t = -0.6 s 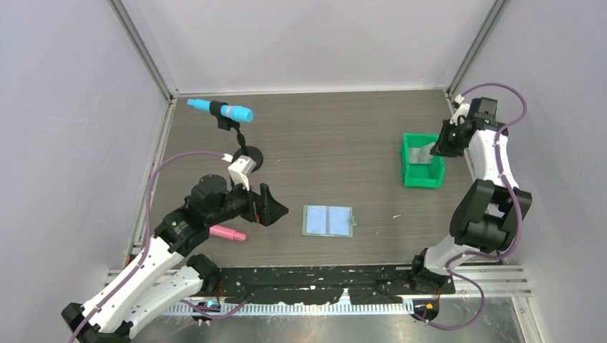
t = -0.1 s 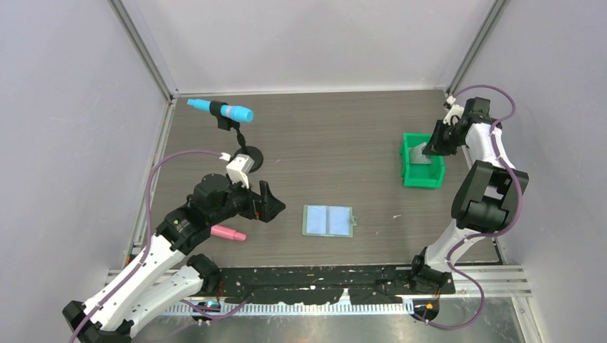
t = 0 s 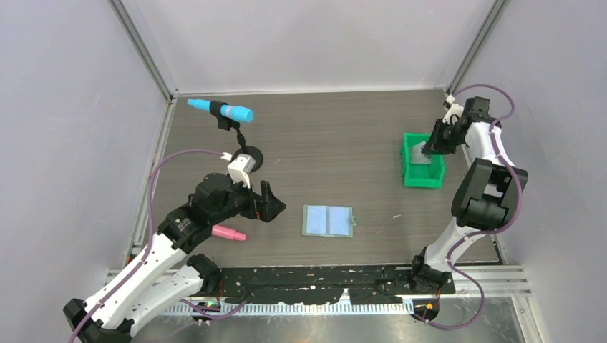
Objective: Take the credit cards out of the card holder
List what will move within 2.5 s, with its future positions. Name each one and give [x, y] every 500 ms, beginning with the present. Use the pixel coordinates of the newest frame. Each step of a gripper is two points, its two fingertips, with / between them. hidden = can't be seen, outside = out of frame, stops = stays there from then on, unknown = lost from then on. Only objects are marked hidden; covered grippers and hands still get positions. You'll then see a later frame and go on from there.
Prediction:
robot's left gripper: [262, 198]/[285, 204] [263, 197]/[286, 203] [262, 194]/[285, 200] [255, 187]/[280, 192] [249, 186]/[273, 192] [247, 191]/[271, 196]
robot's right gripper: [423, 152]/[424, 152] [422, 148]/[426, 149] [423, 144]/[429, 146] [381, 142]/[398, 142] [372, 181]/[397, 178] [379, 187]/[403, 186]

